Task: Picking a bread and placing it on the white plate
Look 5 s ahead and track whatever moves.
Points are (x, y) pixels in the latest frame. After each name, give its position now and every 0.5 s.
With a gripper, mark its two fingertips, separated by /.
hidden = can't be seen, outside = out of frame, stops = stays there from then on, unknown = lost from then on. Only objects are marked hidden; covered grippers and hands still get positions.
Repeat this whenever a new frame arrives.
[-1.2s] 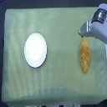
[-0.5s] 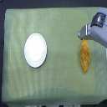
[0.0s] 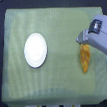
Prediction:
long golden bread: (85, 56) (85, 56) (85, 56) (85, 56) (85, 56) (85, 56) (86, 55) (86, 54) (86, 52) (79, 46) (60, 46)
grey robot gripper: (80, 44)/(93, 45) (82, 43)/(94, 44) (83, 43)/(95, 44) (82, 44)/(94, 45) (81, 46)/(93, 47) (80, 49)/(92, 50) (81, 49)/(91, 50) (82, 48)/(91, 49) (82, 47)/(90, 47) (75, 39)/(82, 39) (57, 38)/(64, 39)

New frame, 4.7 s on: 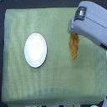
long golden bread: (74, 42) (51, 49) (39, 50) (36, 48) (36, 48) (36, 48) stops
grey robot gripper: (70, 34)/(78, 35) (48, 41)/(55, 42) (35, 43)/(43, 44) (32, 42)/(40, 42) (32, 41)/(40, 42) (31, 41)/(41, 42) (30, 41)/(42, 42) (29, 37)/(42, 38) (30, 30)/(44, 32) (40, 27)/(54, 29) (51, 26)/(65, 27)

